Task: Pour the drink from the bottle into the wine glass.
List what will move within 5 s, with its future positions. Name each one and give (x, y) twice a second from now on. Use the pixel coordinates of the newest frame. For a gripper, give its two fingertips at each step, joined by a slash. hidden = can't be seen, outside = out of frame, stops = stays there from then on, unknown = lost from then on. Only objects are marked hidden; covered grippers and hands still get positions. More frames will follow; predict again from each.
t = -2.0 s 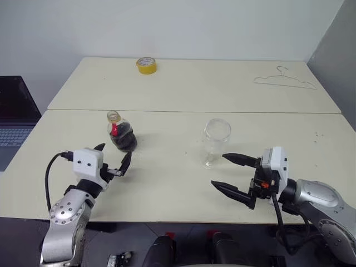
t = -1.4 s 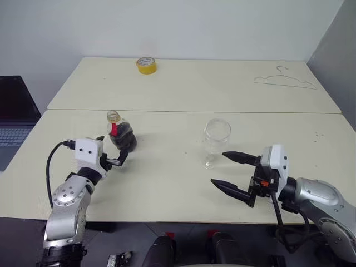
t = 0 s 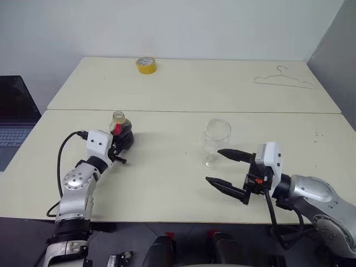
plastic bottle of dark drink: (121, 132) (128, 130) (152, 119) (180, 103) (197, 102) (202, 102) (200, 103) (201, 100) (202, 99) stops
left gripper: (113, 131)/(130, 137) (121, 129)/(137, 135) (144, 120)/(160, 126) (172, 103)/(187, 112) (191, 95)/(198, 107) (201, 92)/(198, 106) (203, 93)/(196, 105) (205, 91)/(197, 103) (206, 89)/(198, 102) (207, 89)/(199, 102) (207, 87)/(199, 101)
right gripper: (217, 151)/(205, 177) (224, 148)/(211, 174) (239, 139)/(226, 164) (252, 126)/(236, 151) (243, 127)/(226, 149) (239, 130)/(221, 153) (237, 130)/(220, 153) stops

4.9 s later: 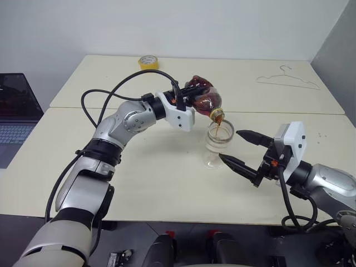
plastic bottle of dark drink: (205, 98) (205, 98) (205, 98) (203, 97) (196, 96) (163, 103) (131, 117) (122, 124) stops
left gripper: (207, 87)/(199, 101) (207, 87)/(199, 101) (207, 87)/(199, 101) (204, 86)/(198, 100) (191, 88)/(194, 101) (155, 101)/(167, 110) (121, 117)/(137, 122) (111, 124)/(128, 128) (109, 125)/(128, 128) (104, 126)/(132, 131) (102, 132)/(128, 137)
right gripper: (236, 132)/(219, 154) (236, 133)/(219, 155) (236, 133)/(219, 155) (236, 132)/(219, 155) (238, 129)/(220, 152) (237, 130)/(220, 155) (232, 128)/(216, 156) (226, 124)/(212, 155) (219, 122)/(208, 156) (221, 120)/(210, 152) (250, 117)/(230, 140)

